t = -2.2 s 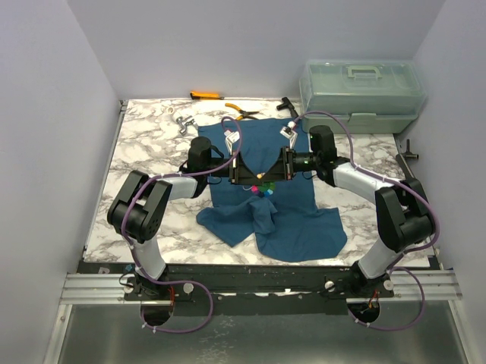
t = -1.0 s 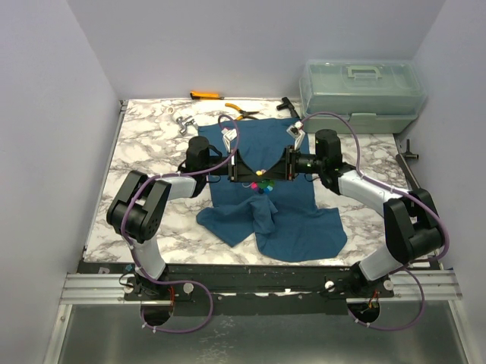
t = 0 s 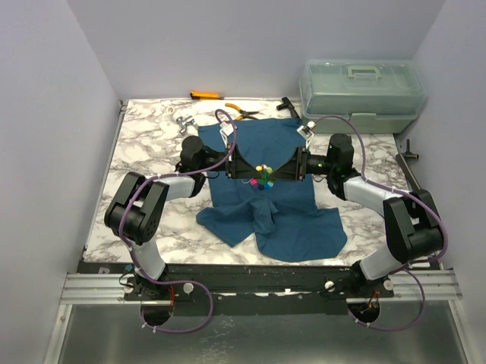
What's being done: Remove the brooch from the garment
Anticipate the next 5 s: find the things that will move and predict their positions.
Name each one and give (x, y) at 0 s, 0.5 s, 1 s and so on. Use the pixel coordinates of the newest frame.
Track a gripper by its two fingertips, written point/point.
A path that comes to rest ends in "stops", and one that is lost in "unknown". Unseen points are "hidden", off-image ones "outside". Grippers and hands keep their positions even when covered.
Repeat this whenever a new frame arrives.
multicolored flower brooch: (262, 177) (263, 178) (265, 179) (282, 174) (326, 181) hidden hidden hidden (390, 209) stops
robot's left gripper: (261, 174)/(261, 174) (263, 174)/(263, 174) (261, 173)/(261, 173) (247, 166)/(248, 164) (232, 166)/(243, 163) (216, 164)/(233, 164) (215, 175)/(233, 172) (216, 173)/(234, 170) (215, 175)/(233, 173) stops
robot's right gripper: (270, 175)/(271, 174) (270, 175)/(270, 175) (272, 177)/(272, 177) (289, 170)/(289, 170) (330, 177)/(330, 177) (364, 204)/(364, 204) (379, 219)/(379, 219) (386, 214)/(386, 214) (391, 206)/(391, 206) stops

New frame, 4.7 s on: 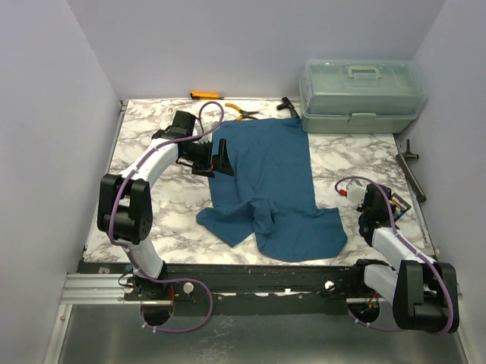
blue T-shirt: (268, 190) (268, 190) (268, 190) (268, 190) (268, 190) (268, 190) (268, 190) (266, 189) (253, 193) (248, 197) (248, 197)
robot's left gripper: (216, 176)/(234, 174) (216, 176)/(234, 174) (215, 176)/(233, 175) (216, 176)/(234, 175) (208, 179)/(223, 187) (207, 217)/(209, 231) (221, 231)/(218, 244) (192, 241)/(192, 242) (159, 240)/(158, 240) (153, 208)/(149, 224) (180, 159)/(191, 176)
robot's right gripper: (393, 205)/(393, 205) (392, 207)/(394, 205) (390, 213)/(396, 205) (381, 214)/(391, 202) (354, 194)/(366, 182) (325, 208)/(333, 199) (310, 221)/(318, 213) (312, 215)/(320, 207) (314, 212)/(321, 203) (314, 212)/(324, 201) (299, 175)/(310, 166)

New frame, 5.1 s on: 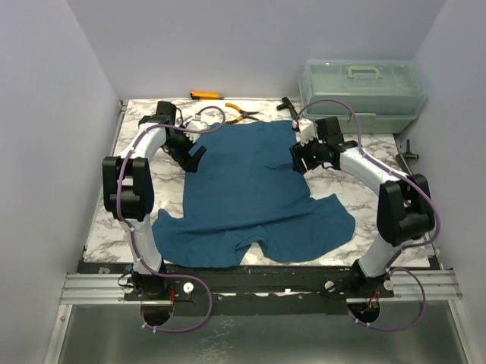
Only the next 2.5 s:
robot's left gripper: (184, 156)/(197, 170) (189, 144)/(204, 159) (189, 130)/(203, 147) (183, 135)/(198, 151) (181, 127)/(200, 139) (156, 147)/(176, 148)
robot's right gripper: (294, 168)/(305, 160) (282, 153)/(288, 150) (280, 138)/(285, 137) (283, 148)/(294, 144) (283, 138)/(301, 126) (294, 180)/(313, 169)

